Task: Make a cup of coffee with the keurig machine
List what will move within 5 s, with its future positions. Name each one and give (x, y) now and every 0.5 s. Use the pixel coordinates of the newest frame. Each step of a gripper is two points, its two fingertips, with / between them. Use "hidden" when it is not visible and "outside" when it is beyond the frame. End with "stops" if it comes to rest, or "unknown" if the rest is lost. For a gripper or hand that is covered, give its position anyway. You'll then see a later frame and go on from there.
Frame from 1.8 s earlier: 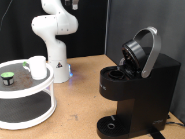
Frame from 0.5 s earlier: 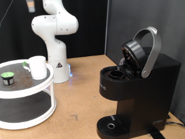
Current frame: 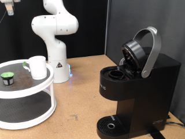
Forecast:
green-topped coffee pod: (8, 78) (8, 78) (8, 78) (8, 78) (8, 78) (8, 78) (8, 78) (8, 78) (8, 78) (8, 78) (5, 68)
white robot gripper: (11, 15)/(10, 12) (16, 24)/(8, 19) (17, 33)/(4, 27) (13, 47)/(1, 41) (13, 57)/(0, 51) (15, 62)/(0, 57) (17, 68)/(0, 63) (17, 76)/(0, 71) (17, 80)/(0, 75) (15, 78)/(2, 74) (11, 68)/(1, 65)

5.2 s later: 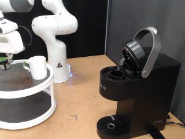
green-topped coffee pod: (3, 63) (18, 64) (29, 60) (39, 56) (56, 48) (71, 42) (88, 36) (101, 34) (104, 46) (109, 59) (114, 66)
white robot gripper: (10, 63)/(0, 60) (20, 63)/(14, 60) (30, 60)/(28, 57) (39, 56)/(37, 53) (56, 50)/(55, 46) (72, 44)/(70, 40) (89, 38)/(87, 34) (103, 35)/(99, 32) (106, 48)/(102, 44) (112, 62)/(107, 58) (117, 69)/(112, 64)

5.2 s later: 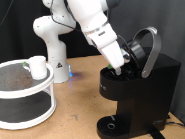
green-topped coffee pod: (115, 69) (115, 71) (117, 74) stops
white robot gripper: (119, 72)/(114, 67) (119, 74)/(114, 69) (120, 77)/(113, 67) (121, 69)/(114, 60) (124, 55)/(117, 48) (129, 28)/(121, 24) (138, 15)/(129, 12) (155, 14)/(144, 11) (173, 15)/(160, 11) (184, 19)/(173, 15) (182, 27)/(175, 24)

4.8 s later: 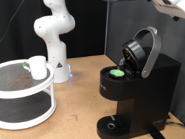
black Keurig lid with silver handle: (140, 53) (140, 53) (140, 53) (135, 57) (130, 62) (125, 66) (124, 67) (124, 69) stops
white robot gripper: (184, 25)/(177, 20) (177, 31)/(172, 28) (164, 32)/(161, 30) (146, 42)/(143, 40) (128, 51)/(126, 49) (110, 61)/(108, 59) (111, 59)/(109, 57) (111, 57)/(110, 56) (105, 53)/(104, 51) (93, 45)/(93, 43) (90, 43)/(90, 40)

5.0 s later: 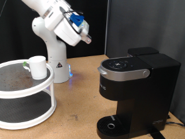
white robot gripper: (90, 43)/(90, 40) (73, 35)/(75, 33) (60, 33)/(61, 31) (47, 31)/(48, 29) (39, 29)/(41, 27) (27, 28)/(29, 26) (20, 31)/(23, 29) (19, 40)/(23, 37) (19, 53)/(26, 47) (21, 63)/(30, 56) (24, 67)/(31, 59)

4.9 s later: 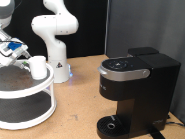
white mug: (37, 67) (37, 67) (37, 67) (36, 54) (40, 57) (55, 64) (66, 67) (71, 80) (79, 94) (88, 105) (99, 112)
white robot gripper: (24, 67)/(32, 59) (26, 67)/(30, 61) (27, 65)/(29, 63) (26, 53)/(28, 50) (30, 56)/(31, 53) (44, 62)/(45, 58) (55, 65)/(56, 62) (61, 77)/(63, 73) (70, 91)/(71, 87) (78, 102)/(80, 98) (89, 110)/(91, 105)

